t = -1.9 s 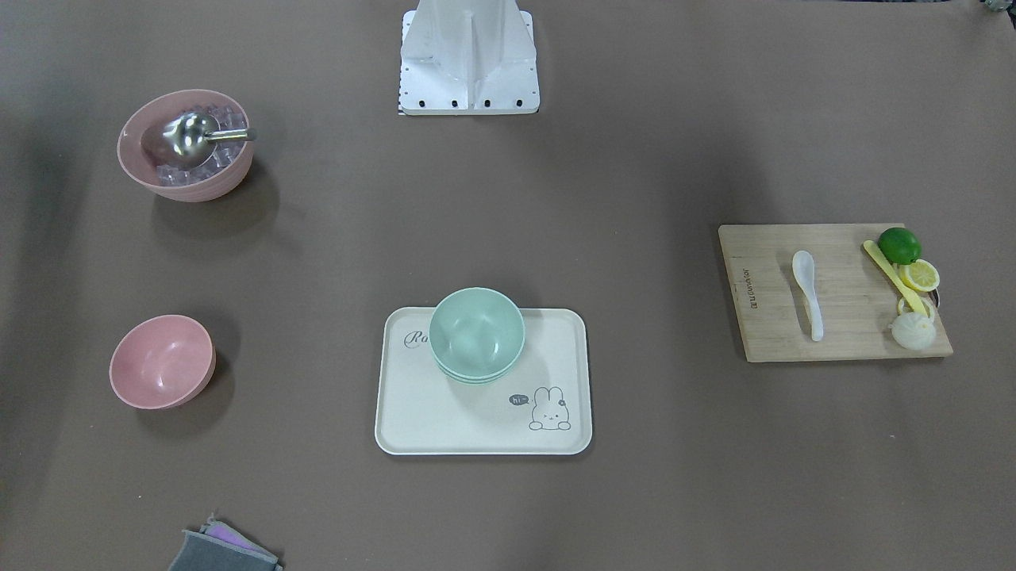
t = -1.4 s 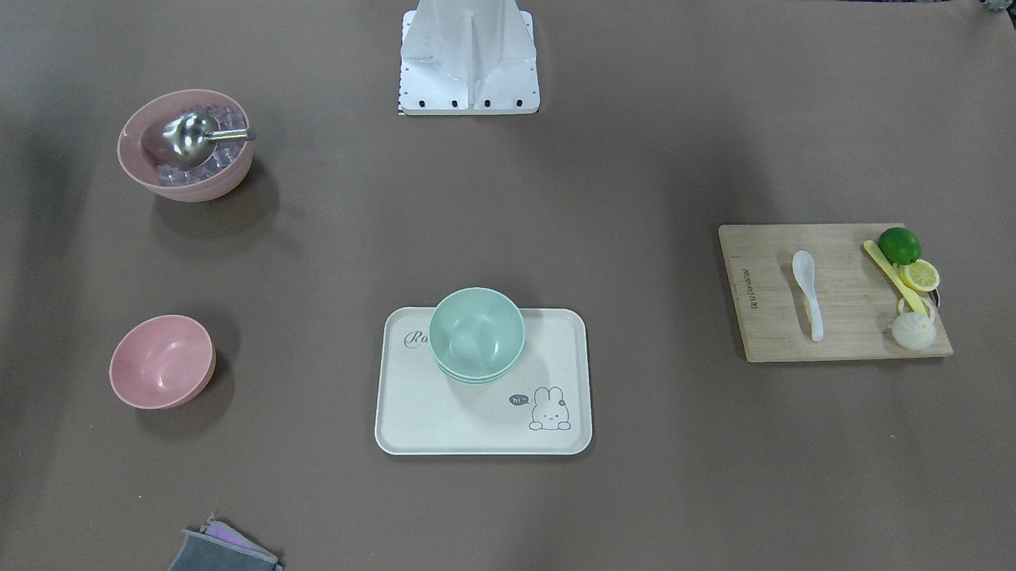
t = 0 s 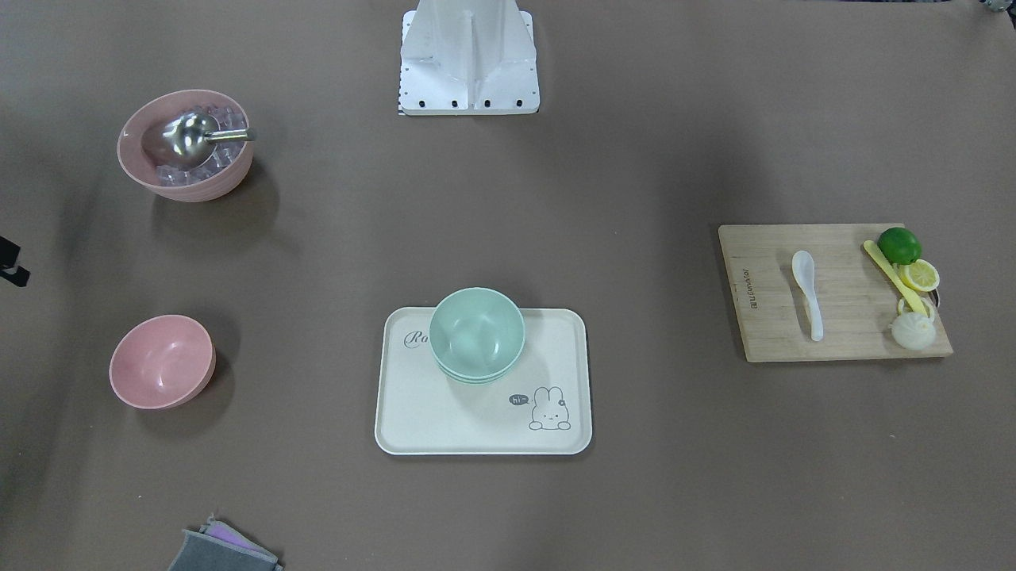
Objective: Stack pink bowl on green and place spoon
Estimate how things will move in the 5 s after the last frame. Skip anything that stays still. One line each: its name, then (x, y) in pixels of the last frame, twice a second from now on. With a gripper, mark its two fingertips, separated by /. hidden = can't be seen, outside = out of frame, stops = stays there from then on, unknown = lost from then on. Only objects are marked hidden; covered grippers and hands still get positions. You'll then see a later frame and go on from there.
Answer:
small pink bowl: (162, 362) (162, 362) (162, 362) (162, 362) (176, 360) (252, 352) (329, 344) (410, 327) (484, 311) (482, 318) (479, 324)
robot's left gripper: outside outside outside outside outside outside (980, 242)/(927, 250) (939, 259)/(885, 266) (935, 263)/(881, 269) (932, 264)/(878, 270) (893, 277)/(841, 286)
robot's right gripper: (29, 282)/outside (127, 321)/(65, 327) (142, 352)/(87, 354) (137, 360)/(89, 360) (125, 366)/(118, 366) (150, 371)/(147, 370) (291, 334)/(288, 333) (421, 302)/(419, 302) (444, 302)/(441, 302) stops

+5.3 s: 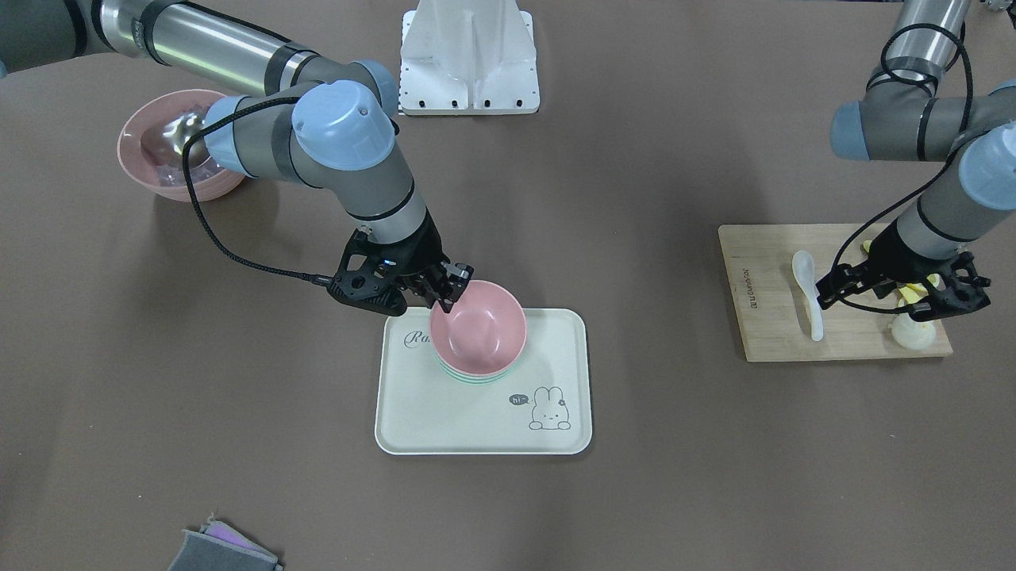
white spoon: (808, 292) (808, 292) (804, 291) (798, 289) (791, 287) (688, 295) (576, 304) (508, 315) (495, 327) (486, 338) (489, 342)
robot's left gripper: (874, 294)/(822, 303) (848, 305)/(802, 312) (832, 310)/(795, 314) (817, 314)/(801, 316) (804, 310)/(794, 311) (737, 315)/(728, 315) (591, 319)/(580, 320) (503, 356)/(491, 357) (492, 379)/(480, 380) (503, 360)/(485, 360) (595, 344)/(533, 347)
robot's right gripper: (447, 309)/(437, 306) (440, 311)/(385, 299) (354, 311)/(296, 301) (325, 315)/(265, 306) (301, 321)/(242, 311) (164, 333)/(101, 328) (71, 320)/(5, 320) (63, 315)/outside (63, 315)/outside (64, 315)/outside (42, 319)/outside

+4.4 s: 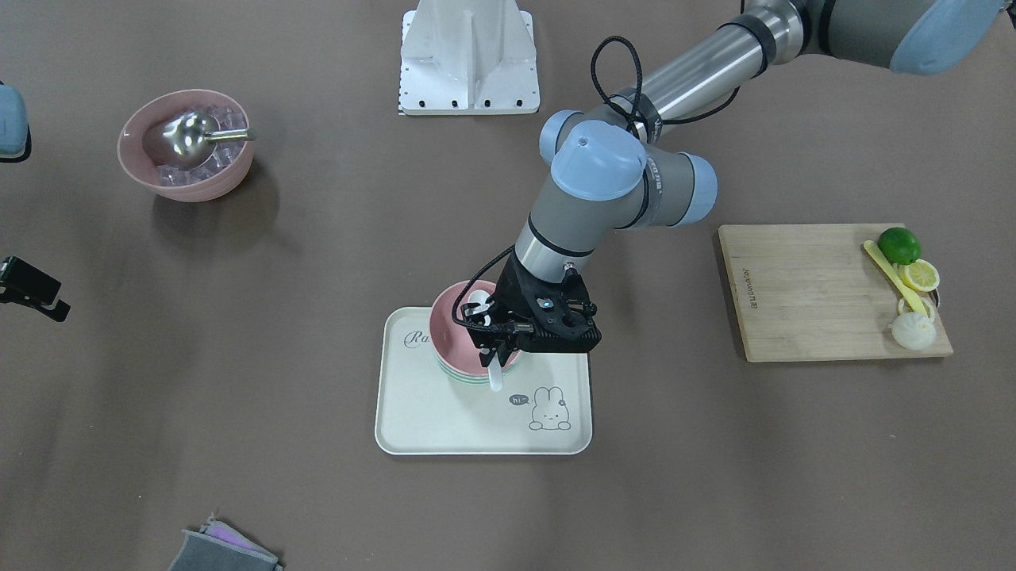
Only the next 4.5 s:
robot's left gripper: (497, 363)/(485, 363) (552, 351)/(497, 353) (778, 323)/(715, 314) outside/(961, 253) outside/(991, 225) outside/(1008, 212) outside/(1010, 209) stops
robot's right gripper: (64, 315)/outside (52, 317)/outside outside outside outside outside outside outside outside outside

